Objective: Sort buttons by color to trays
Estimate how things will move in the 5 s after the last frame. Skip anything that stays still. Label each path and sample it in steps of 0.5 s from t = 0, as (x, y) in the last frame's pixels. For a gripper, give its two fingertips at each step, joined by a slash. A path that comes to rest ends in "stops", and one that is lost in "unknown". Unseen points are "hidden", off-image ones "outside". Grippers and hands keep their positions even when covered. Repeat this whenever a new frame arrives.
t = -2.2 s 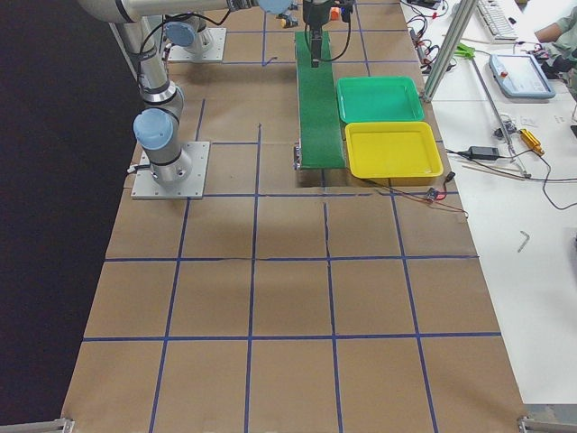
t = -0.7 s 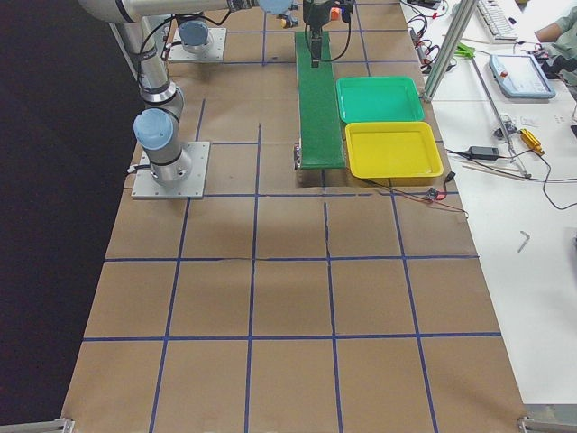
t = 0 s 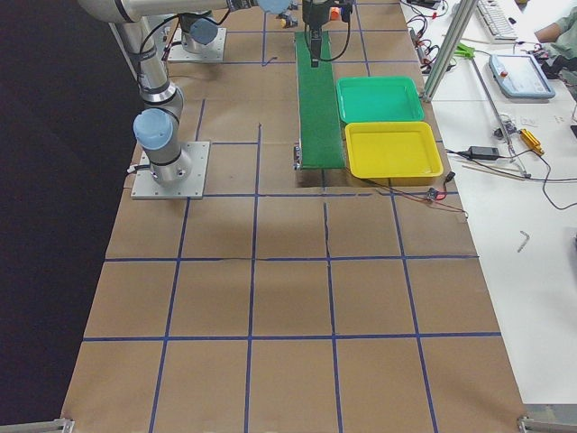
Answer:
robot's left gripper: outside (291, 1)/(293, 10) (293, 16)/(294, 24) (289, 18)/(291, 27) (287, 24)/(288, 30) (290, 24)/(290, 29) (307, 13)/(306, 17) (317, 20)/(312, 23) (318, 34)/(310, 34) (316, 45)/(308, 43) (318, 50)/(306, 48)
robot's right gripper: (314, 49)/(315, 66) (314, 49)/(315, 67) (314, 49)/(314, 67) (314, 49)/(314, 67) (314, 49)/(314, 67) (314, 49)/(314, 66) (311, 48)/(316, 66) (302, 49)/(316, 65) (287, 54)/(311, 63) (284, 66)/(308, 69) (286, 70)/(311, 71)

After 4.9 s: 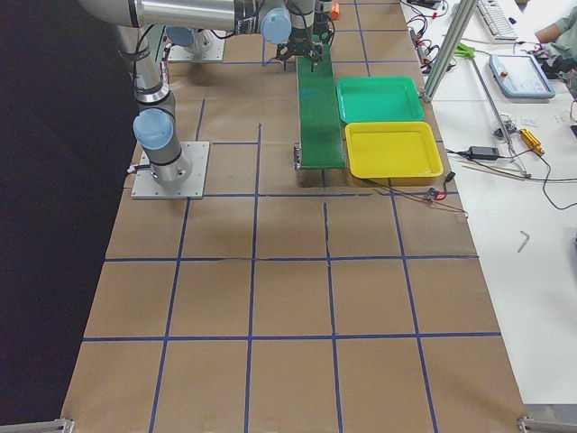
yellow push button: hidden hidden hidden (313, 71) (315, 79) (317, 87) (320, 94) (326, 98) (333, 102) (355, 121) (373, 137)
yellow push button: hidden hidden hidden hidden hidden hidden (291, 5) (292, 5) (294, 5) (302, 27) (309, 48)
robot's left gripper: (316, 51)/(307, 49) (322, 37)/(306, 36) (317, 6)/(302, 9) outside/(293, 4) (291, 11)/(285, 17) (286, 18)/(284, 21) (298, 8)/(294, 11) (313, 14)/(307, 16) (312, 36)/(304, 35) (313, 42)/(305, 42) (322, 33)/(303, 33)
robot's right gripper: (286, 69)/(311, 71) (287, 71)/(311, 72) (292, 73)/(316, 72) (302, 71)/(324, 67) (305, 80)/(326, 77) (307, 89)/(327, 86) (314, 98)/(330, 96) (321, 108)/(331, 107) (331, 107)/(341, 105) (354, 118)/(364, 116) (369, 143)/(379, 141)

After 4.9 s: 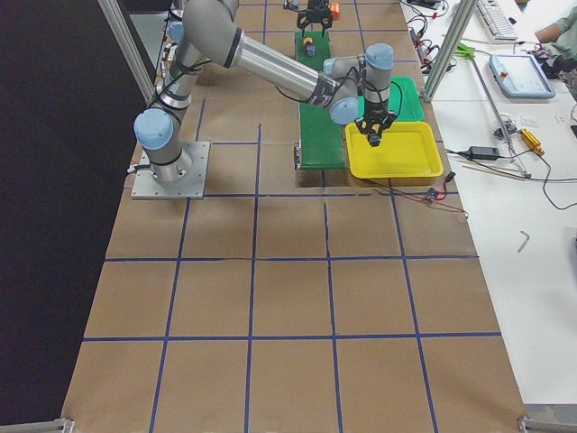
yellow push button: (373, 136) (372, 142) (370, 147) (369, 152) stops
yellow push button: (309, 46) (310, 54) (310, 61) (311, 69) (312, 76) (312, 83) (313, 91) (317, 98) (332, 102) (346, 105) (361, 114)
robot's left gripper: (320, 37)/(303, 37) (322, 10)/(305, 14) outside outside/(295, 0) (296, 1)/(291, 8) (291, 7)/(289, 11) outside/(297, 0) (316, 11)/(309, 12) (320, 34)/(312, 34) (315, 45)/(306, 45) (317, 42)/(305, 42)
robot's right gripper: (369, 139)/(379, 137) (365, 144)/(381, 141) (354, 114)/(378, 109) (325, 79)/(349, 76) (316, 74)/(339, 72) (312, 78)/(334, 77) (308, 91)/(329, 91) (306, 102)/(326, 103) (314, 110)/(325, 110) (329, 110)/(339, 109) (362, 116)/(373, 113)

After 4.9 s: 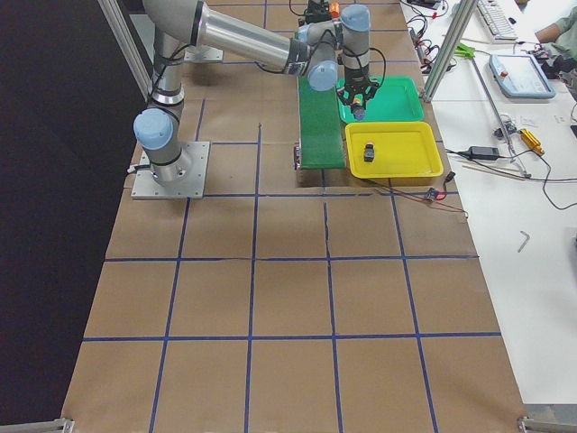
yellow push button: (358, 108) (374, 136) (385, 155) stops
green push button: hidden hidden (312, 60) hidden (314, 81) (314, 84) (315, 91) (316, 99) (316, 107) (327, 107) (339, 103)
robot's left gripper: (316, 44)/(305, 44) (324, 25)/(307, 28) (322, 4)/(307, 9) outside/(304, 3) (314, 0)/(302, 7) (311, 6)/(300, 14) (310, 13)/(300, 20) (311, 17)/(303, 23) (312, 16)/(307, 20) (315, 13)/(310, 16) (315, 30)/(307, 31)
robot's right gripper: (354, 112)/(365, 110) (380, 137)/(390, 134) (379, 144)/(393, 142) (366, 117)/(391, 116) (327, 76)/(351, 77) (307, 73)/(330, 75) (307, 90)/(329, 88) (308, 102)/(329, 100) (313, 112)/(324, 112) (323, 111)/(334, 110) (348, 99)/(360, 97)

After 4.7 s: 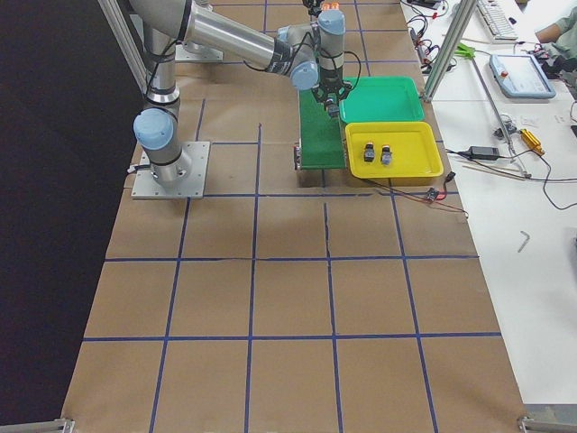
green push button: (332, 107) (345, 100) (358, 93) (360, 95) stops
green push button: (313, 12) (313, 21) (313, 30) hidden hidden (315, 62) (315, 69) (315, 76) (316, 83) (317, 90) (321, 96)
robot's left gripper: (316, 19)/(309, 21) (314, 36)/(306, 36) (316, 35)/(305, 36) (324, 18)/(306, 22) (330, 3)/(314, 8) (334, 4)/(318, 7) (332, 9)/(316, 11) (329, 13)/(313, 14) (327, 16)/(312, 16) (324, 15)/(309, 16) (321, 16)/(311, 17)
robot's right gripper: (334, 104)/(345, 102) (357, 97)/(368, 95) (358, 90)/(368, 90) (355, 82)/(375, 81) (338, 67)/(362, 68) (314, 64)/(338, 67) (307, 67)/(329, 70) (305, 74)/(327, 75) (300, 83)/(321, 82) (301, 92)/(322, 91) (307, 102)/(323, 101)

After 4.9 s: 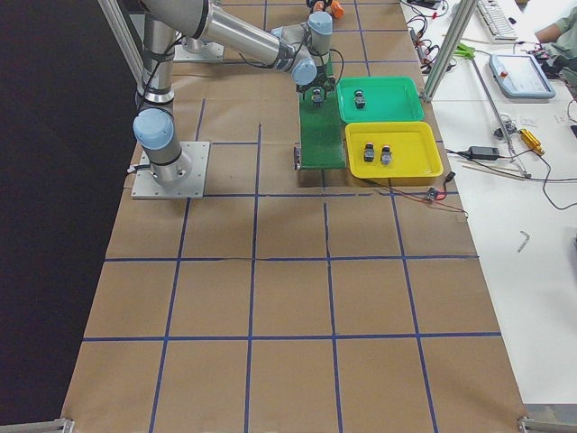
green push button: (317, 96) (333, 97) (348, 98) (363, 98) (375, 97) (378, 99) (376, 103) stops
orange cylinder: (320, 9) (318, 11) (317, 13) (315, 19) (312, 33) (311, 44) (312, 52) (312, 55) (312, 62) (313, 71) (314, 81)
robot's left gripper: (322, 16)/(310, 16) (320, 13)/(312, 14) (321, 14)/(312, 14) (316, 32)/(306, 32) (317, 36)/(304, 36) (326, 15)/(308, 18) outside/(318, 2) outside outside/(333, 4) (341, 7)/(329, 11) (338, 10)/(331, 12)
robot's right gripper: (305, 100)/(324, 99) (315, 109)/(325, 108) (333, 106)/(344, 105) (364, 102)/(375, 100) (376, 99)/(387, 98) (371, 92)/(385, 90) (357, 77)/(380, 76) (325, 63)/(350, 64) (307, 61)/(333, 63) (299, 72)/(324, 73) (304, 78)/(328, 76)

